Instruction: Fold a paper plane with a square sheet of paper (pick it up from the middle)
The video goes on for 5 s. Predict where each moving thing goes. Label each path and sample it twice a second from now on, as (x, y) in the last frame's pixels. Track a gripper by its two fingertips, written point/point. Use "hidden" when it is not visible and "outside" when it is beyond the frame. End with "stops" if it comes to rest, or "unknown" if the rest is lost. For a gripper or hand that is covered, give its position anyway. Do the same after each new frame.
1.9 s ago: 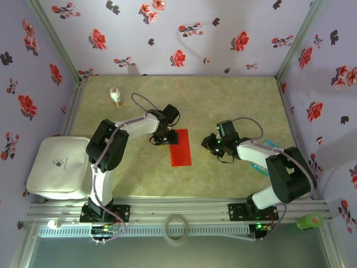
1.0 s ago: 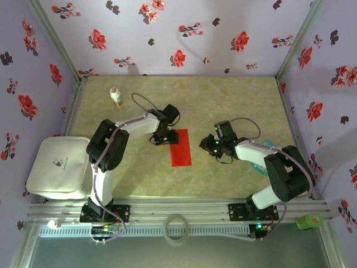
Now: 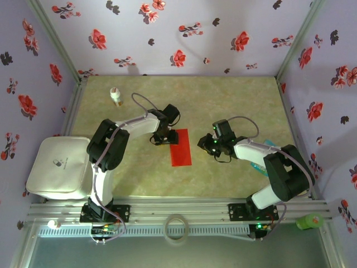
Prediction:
robot's left gripper: (164, 144)/(174, 143) (164, 144)/(174, 143) (164, 144)/(174, 143) (164, 144)/(174, 143) (164, 144)/(174, 143) (164, 144)/(174, 143) (164, 144)/(174, 143) (162, 136)/(173, 134) (173, 135)/(175, 134) (177, 140)/(178, 140) (174, 147)/(174, 147)
robot's right gripper: (199, 145)/(202, 147) (198, 145)/(201, 148) (196, 145)/(199, 147) (195, 145)/(198, 147) (194, 145)/(196, 146) (186, 145)/(186, 145) stops

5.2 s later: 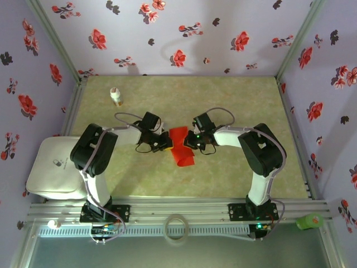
robot's left gripper: (173, 147)/(173, 147) (178, 145)/(178, 144) (175, 151)/(175, 151) (178, 149)/(178, 149) (175, 155)/(175, 155) (178, 152)/(178, 152) (175, 160)/(175, 160) (178, 159)/(178, 159) (176, 165)/(176, 165) (174, 170)/(174, 169) (174, 140)/(175, 139)

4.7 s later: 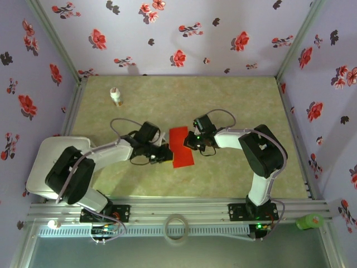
robot's left gripper: (173, 159)/(173, 159) (175, 140)/(175, 140) (173, 140)/(173, 140) (174, 132)/(174, 132) (172, 135)/(173, 134) (171, 131)/(171, 131) (165, 126)/(165, 126) (170, 134)/(170, 134) (175, 155)/(175, 155) (170, 158)/(171, 157) (167, 134)/(169, 132)

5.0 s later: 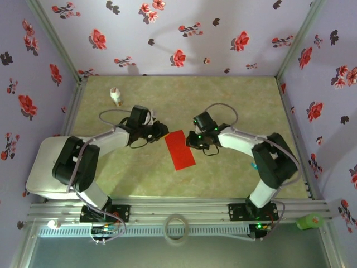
red folded paper: (180, 150) (180, 150) (180, 150) (180, 150) (180, 150) (180, 150) (183, 150) (184, 149) (188, 147) stops
robot's left gripper: (168, 134)/(169, 132) (171, 135)/(173, 134) (169, 137)/(170, 136) (169, 137)/(170, 136) (169, 137)/(170, 136) (171, 137)/(173, 136) (177, 135)/(180, 134) (174, 124)/(180, 122) (164, 131)/(171, 129) (174, 141)/(181, 145) (189, 162)/(196, 172)
robot's right gripper: (188, 144)/(190, 145) (193, 150)/(196, 152) (193, 155)/(198, 159) (192, 159)/(197, 162) (191, 158)/(195, 161) (186, 153)/(190, 156) (186, 150)/(189, 152) (190, 149)/(191, 149) stops

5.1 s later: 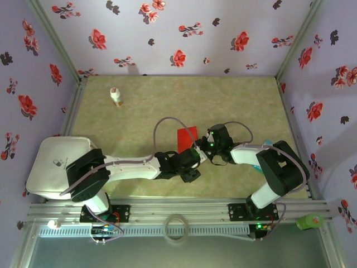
robot's left gripper: (189, 161)/(197, 171) (189, 158)/(196, 167) (192, 158)/(195, 161) (193, 157)/(193, 157) (190, 153)/(190, 153) (189, 151)/(189, 151) (188, 151)/(188, 151) stops
robot's right gripper: (192, 147)/(193, 149) (191, 147)/(193, 149) (192, 147)/(193, 149) (193, 145)/(195, 148) (199, 143)/(203, 148) (200, 153)/(200, 153) (195, 156)/(195, 157) (200, 159)/(200, 159) (202, 159)/(202, 159) (201, 159)/(201, 159) (194, 155)/(194, 155)

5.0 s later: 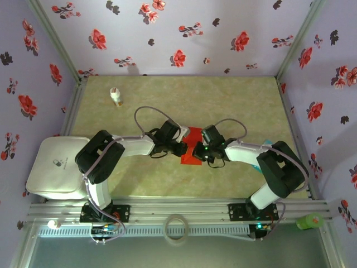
robot's right gripper: (194, 155)/(194, 155) (196, 159)/(196, 159) (200, 161)/(200, 161) (197, 160)/(197, 161) (197, 161)/(197, 161) (197, 161)/(197, 161) (197, 161)/(197, 161) (197, 161)/(197, 161) (197, 161)/(197, 161) (197, 161)/(198, 161) (201, 149)/(201, 150)

